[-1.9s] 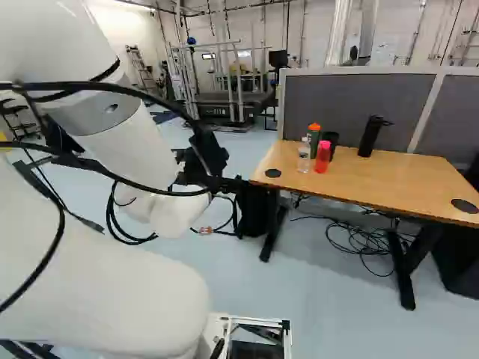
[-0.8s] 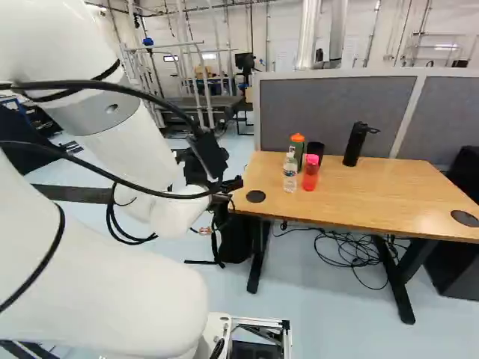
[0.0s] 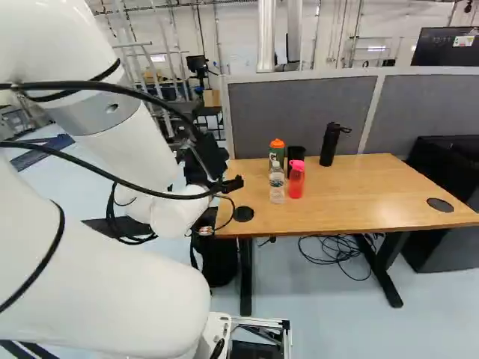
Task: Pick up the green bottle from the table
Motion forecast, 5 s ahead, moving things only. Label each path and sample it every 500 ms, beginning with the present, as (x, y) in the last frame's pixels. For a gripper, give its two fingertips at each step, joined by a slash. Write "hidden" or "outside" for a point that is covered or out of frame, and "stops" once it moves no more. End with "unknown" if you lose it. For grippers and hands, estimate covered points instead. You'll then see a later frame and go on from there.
black two-finger gripper: (243, 181)/(217, 164) (241, 177)/(214, 160) (241, 172)/(213, 155) (242, 169)/(214, 153) (243, 170)/(217, 154) (244, 170)/(221, 153) (247, 170)/(227, 155) (253, 171)/(235, 161) (255, 170)/(241, 160) (259, 168)/(248, 157) (264, 168)/(256, 155)

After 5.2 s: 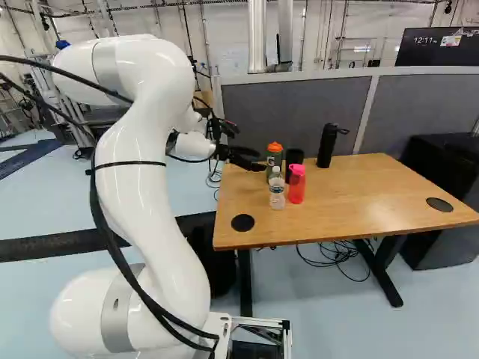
green bottle with orange cap: (275, 163) (275, 163) (275, 163) (270, 164) (266, 165) (261, 164) (254, 160) (251, 157) (248, 160) (246, 163) (245, 164)
black two-finger gripper: (266, 168)/(260, 154) (272, 168)/(268, 154) (273, 167)/(272, 151) (272, 166)/(269, 153) (271, 166)/(267, 154) (269, 164)/(263, 155) (263, 159)/(255, 151) (259, 156)/(251, 149) (257, 158)/(249, 152) (255, 161)/(247, 154) (255, 162)/(247, 155)

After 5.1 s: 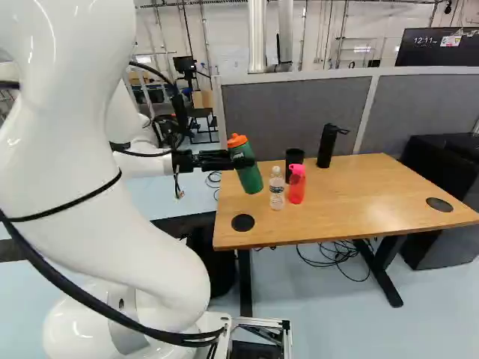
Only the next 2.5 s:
green bottle with orange cap: (245, 164) (247, 160) (247, 157) (248, 153) (243, 156) (237, 160)
black two-finger gripper: (255, 162)/(247, 155) (257, 158)/(248, 151) (258, 154)/(247, 148) (259, 150)/(246, 144) (253, 153)/(237, 145) (247, 156)/(228, 148)

